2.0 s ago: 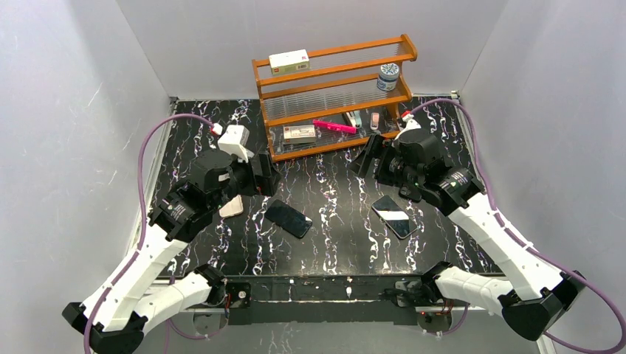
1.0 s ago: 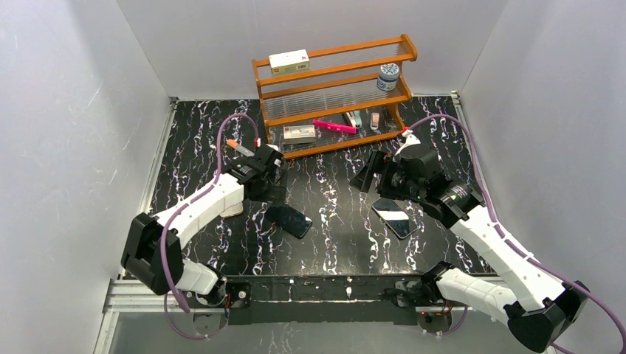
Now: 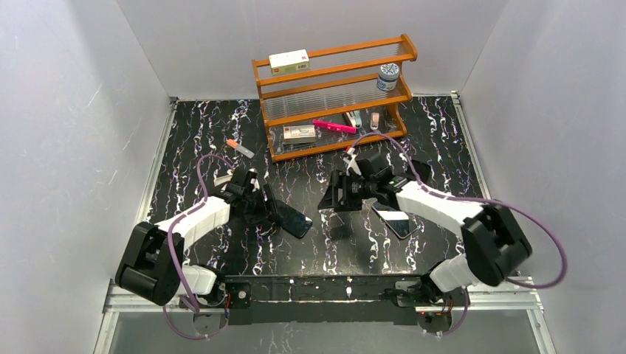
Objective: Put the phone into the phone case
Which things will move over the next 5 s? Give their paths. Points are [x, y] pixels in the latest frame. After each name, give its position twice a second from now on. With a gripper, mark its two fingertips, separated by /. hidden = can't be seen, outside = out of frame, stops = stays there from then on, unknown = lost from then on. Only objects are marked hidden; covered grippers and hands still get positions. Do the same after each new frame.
black smartphone: [289, 218] [288, 218] [288, 217] [288, 217] [289, 217] [292, 224] [295, 231] [296, 234] [299, 235] stops
robot's left gripper: [264, 223]/[280, 216] [271, 222]/[285, 215] [271, 196]/[285, 190] [279, 195]/[292, 190] [281, 200]/[294, 195] [279, 221]/[291, 216] [285, 228]/[291, 225] [286, 229]/[291, 225] [287, 229]/[292, 226] [289, 232]/[294, 228] [276, 223]/[292, 214]
robot's right gripper: [318, 207]/[333, 209] [304, 213]/[316, 215] [287, 232]/[298, 232] [278, 240]/[289, 240] [286, 231]/[299, 232] [298, 218]/[310, 220] [295, 220]/[308, 226] [296, 222]/[308, 229] [298, 219]/[306, 226] [301, 224]/[305, 228] [306, 226]/[306, 226]

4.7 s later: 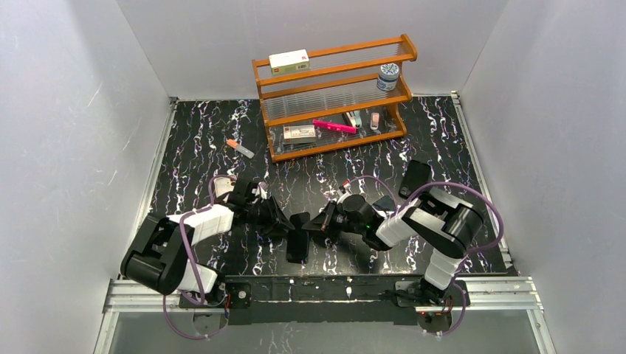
black smartphone: [298, 238] [306, 233] [312, 230] [317, 230] [323, 229] [332, 227] [334, 227] [327, 226] [318, 221] [313, 222] [311, 222]
pale pink phone case: [230, 196] [230, 196] [230, 196] [230, 196] [247, 196] [286, 207] [308, 219] stops
robot's left gripper: [287, 233]/[293, 228] [250, 198]/[275, 188] [211, 204]/[226, 197] [214, 201]/[218, 199] [226, 202]/[227, 201] [276, 208]/[277, 208] [297, 223]/[301, 222] [288, 208]/[299, 203] [289, 217]/[299, 212] [291, 223]/[301, 219] [296, 226]/[303, 222]
robot's right gripper: [304, 227]/[304, 227] [310, 223]/[310, 223] [318, 220]/[318, 220] [322, 220]/[322, 220] [326, 219]/[326, 219] [339, 217]/[339, 217] [343, 217]/[343, 217] [331, 216]/[331, 216] [320, 210]/[320, 210] [316, 212]/[316, 212] [314, 213]/[314, 213]

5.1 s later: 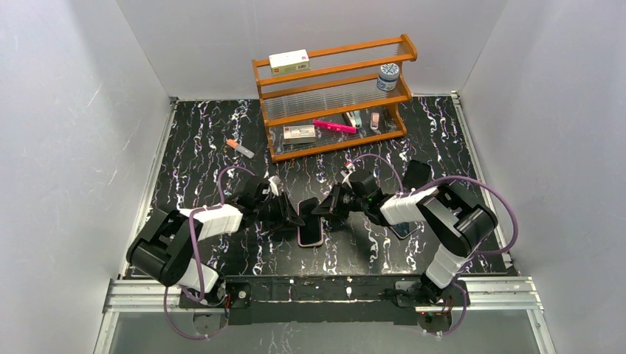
black smartphone: [310, 222] [311, 223] [318, 225] stops
pale pink phone case: [310, 223] [311, 223] [318, 225] [324, 228] stops
robot's left gripper: [297, 227]/[303, 224] [299, 229]/[304, 226] [298, 228]/[304, 225] [301, 229]/[307, 226] [307, 234]/[314, 231] [312, 237]/[318, 234] [314, 238]/[319, 236] [314, 238]/[319, 236] [310, 230]/[317, 227] stops
robot's right gripper: [314, 213]/[314, 213] [315, 212]/[319, 214] [322, 215]/[328, 217] [326, 219]/[334, 221] [332, 220]/[338, 222] [334, 225]/[339, 226] [336, 227]/[336, 227] [335, 227]/[336, 227] [328, 222]/[339, 225] [325, 224]/[338, 229] [322, 219]/[332, 226]

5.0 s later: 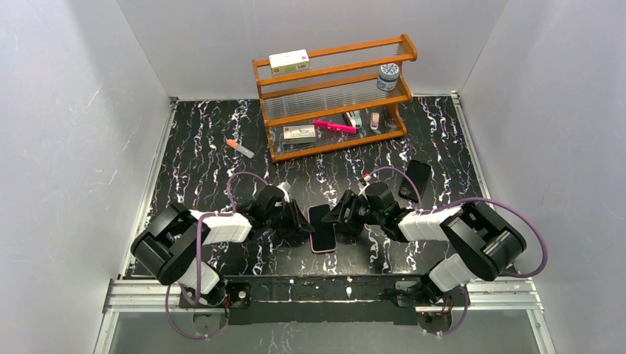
black smartphone: [322, 228] [320, 227] [320, 227] [320, 221] [318, 210] [314, 203] stops
pale pink phone case: [322, 229] [321, 228] [321, 228] [320, 222] [318, 210] [314, 203] stops
robot's left gripper: [310, 232]/[314, 230] [310, 232]/[314, 230] [309, 232]/[313, 230] [305, 233]/[313, 229] [303, 198]/[314, 190] [311, 197]/[313, 194] [313, 192]/[313, 191] [314, 197]/[315, 196] [313, 199]/[314, 199] [312, 192]/[313, 191] [309, 194]/[311, 193]
robot's right gripper: [322, 219]/[332, 226] [320, 221]/[326, 225] [323, 223]/[325, 225] [324, 226]/[325, 226] [323, 205]/[323, 205] [318, 202]/[319, 202] [319, 208]/[321, 211] [324, 218]/[324, 218] [323, 212]/[327, 219] [321, 217]/[324, 222] [325, 225]/[325, 225]

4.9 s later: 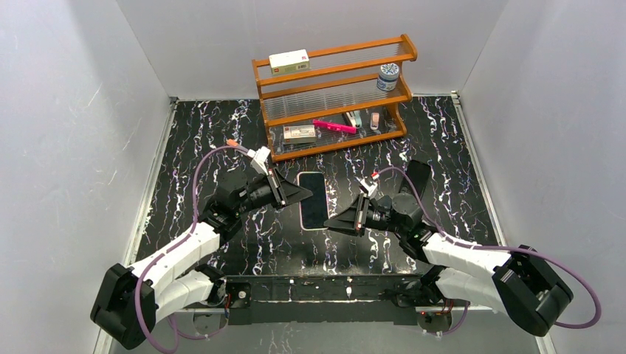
black smartphone: [313, 200] [314, 212] [313, 222] [312, 224] [313, 224] [313, 221] [314, 212] [311, 207] [286, 200] [260, 196] [250, 199]
pale pink phone case: [313, 200] [314, 212] [313, 222] [312, 224] [313, 224] [313, 221] [314, 212] [311, 207] [286, 200] [260, 196] [250, 200]
robot's left gripper: [310, 192]/[311, 191] [311, 201]/[313, 200] [313, 214]/[314, 214] [313, 216]/[314, 216] [312, 214]/[313, 214] [313, 214]/[314, 214] [314, 201]/[315, 201] [311, 199]/[312, 199] [285, 196]/[288, 195] [245, 187]/[247, 185] [243, 197]/[245, 193]
robot's right gripper: [324, 224]/[324, 224] [325, 218]/[329, 224] [323, 204]/[327, 203] [323, 204]/[328, 204] [327, 202]/[327, 202] [327, 203]/[331, 202] [324, 210]/[329, 211] [322, 211]/[323, 212] [326, 206]/[336, 210] [335, 207]/[349, 211] [337, 210]/[352, 214]

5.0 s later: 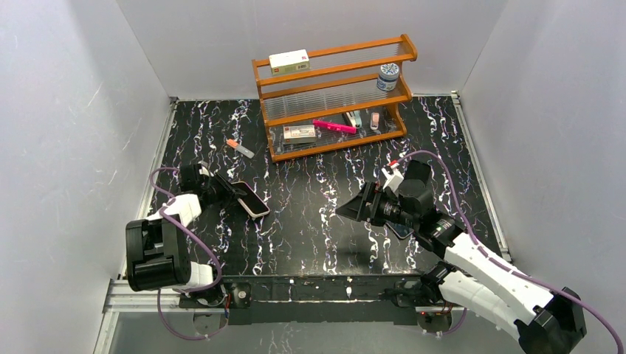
black phone case: [415, 181] [415, 181] [415, 181] [415, 181] [414, 181] [414, 181] [413, 181] [403, 180] [399, 169] [351, 195] [337, 225]
robot's left gripper: [241, 198]/[245, 194] [225, 206]/[238, 193] [238, 202]/[258, 188] [248, 203]/[269, 192] [248, 202]/[268, 191] [248, 202]/[268, 191] [247, 201]/[268, 191] [247, 200]/[268, 190] [247, 200]/[267, 190] [248, 202]/[269, 191] [255, 205]/[273, 194]
robot's right gripper: [337, 210]/[353, 214] [341, 204]/[359, 213] [363, 196]/[387, 207] [406, 187]/[417, 196] [416, 190]/[419, 197] [417, 191]/[420, 199] [416, 196]/[418, 204] [416, 198]/[416, 200] [420, 189]/[420, 189] [375, 179]/[375, 179] [338, 202]/[338, 202]

